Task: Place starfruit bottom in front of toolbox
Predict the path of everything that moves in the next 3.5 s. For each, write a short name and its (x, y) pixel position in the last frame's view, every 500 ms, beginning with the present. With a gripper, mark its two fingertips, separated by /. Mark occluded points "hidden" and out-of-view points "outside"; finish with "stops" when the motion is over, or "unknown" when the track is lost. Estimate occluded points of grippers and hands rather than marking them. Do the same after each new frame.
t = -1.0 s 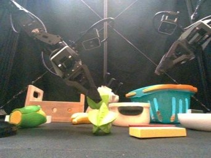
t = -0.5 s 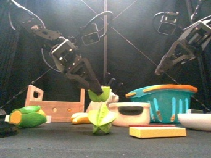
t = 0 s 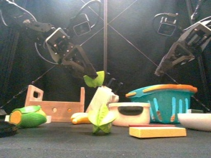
green starfruit bottom half: (94, 80) (74, 64) (69, 78) (64, 92) (59, 105) (57, 110) (56, 114) (56, 117)
left gripper: (95, 78)/(92, 77) (75, 62)/(73, 62) (70, 76)/(68, 76) (65, 90)/(62, 89) (59, 105)/(57, 103) (57, 109)/(55, 108) (56, 113)/(54, 112) (57, 113)/(55, 112)
right gripper: (158, 76)/(155, 74) (158, 78)/(156, 76) (158, 79)/(155, 78) (157, 81)/(154, 80) (156, 83)/(154, 81) (156, 84)/(153, 82) stops

